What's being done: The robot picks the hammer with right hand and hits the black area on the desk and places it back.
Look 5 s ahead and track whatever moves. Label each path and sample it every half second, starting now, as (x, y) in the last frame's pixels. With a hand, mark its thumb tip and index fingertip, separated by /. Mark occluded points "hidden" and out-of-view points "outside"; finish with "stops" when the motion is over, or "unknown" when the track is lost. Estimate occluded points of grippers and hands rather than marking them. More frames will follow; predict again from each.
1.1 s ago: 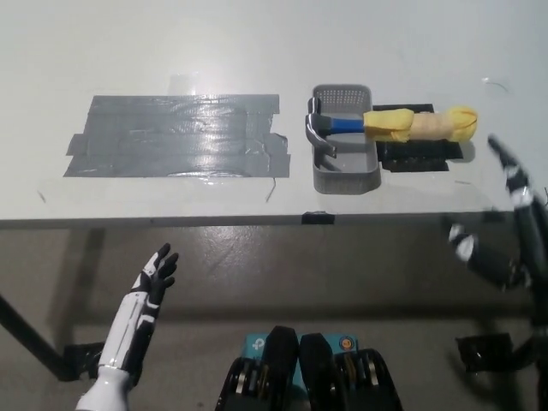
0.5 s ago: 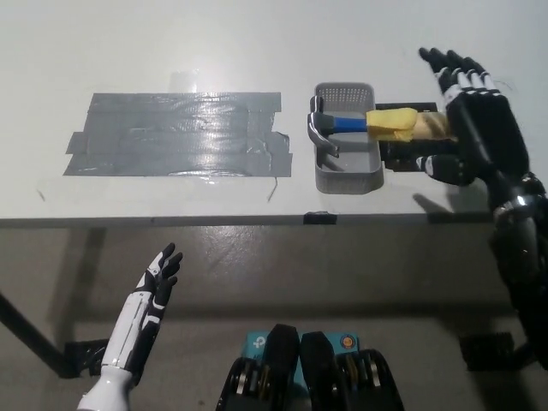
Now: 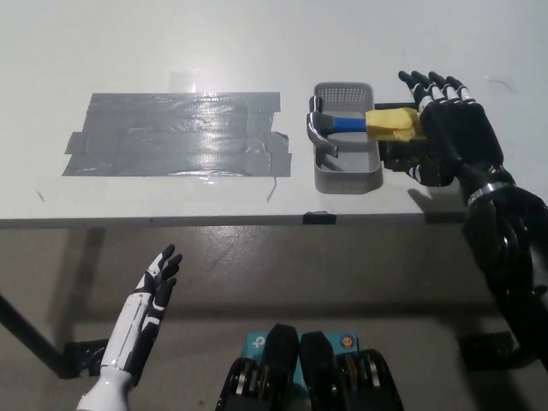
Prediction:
claw hammer with yellow-wrapped blue handle: (394, 126) (394, 126) (394, 126) (394, 126) (397, 128) (404, 119) (435, 82) (471, 76) (497, 71) (484, 90) (470, 121)
left robot hand: (175, 279)/(181, 255) (177, 280)/(183, 256) (177, 279)/(183, 255) (179, 279)/(185, 256) (179, 281)/(185, 257) (178, 281)/(184, 258) (176, 279)/(183, 256) (173, 276)/(180, 252) (171, 268)/(177, 244) stops
right robot hand: (408, 170)/(401, 74) (393, 185)/(385, 93) (391, 179)/(380, 90) (392, 171)/(380, 84) (400, 160)/(398, 109) (412, 150)/(411, 104) (434, 122)/(448, 73) (465, 108)/(484, 71) (495, 100)/(513, 59) (488, 118)/(498, 75) (477, 148)/(482, 104)

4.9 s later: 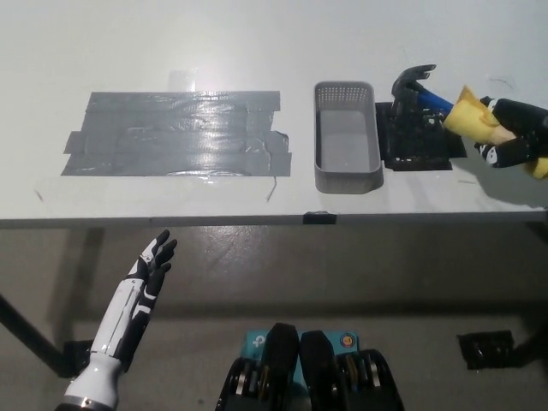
claw hammer with yellow-wrapped blue handle: (471, 119) (467, 129) (505, 48) (492, 110) (482, 145) (481, 137) (478, 95) (463, 115) (476, 127) stops
left robot hand: (170, 265)/(176, 241) (170, 265)/(176, 241) (169, 265)/(175, 241) (168, 264)/(174, 240) (167, 263)/(173, 239) (167, 263)/(173, 239) (165, 264)/(171, 240) (160, 262)/(166, 238) (159, 262)/(164, 238) (159, 265)/(164, 241) (160, 267)/(166, 242)
right robot hand: (477, 146)/(483, 103) (475, 155)/(478, 111) (502, 84)/(525, 36) (495, 146)/(510, 98) (490, 174)/(495, 131) (490, 163)/(492, 122) (480, 123)/(492, 80) (460, 141)/(475, 101) (482, 118)/(494, 59) (512, 85)/(511, 17) (450, 161)/(487, 52)

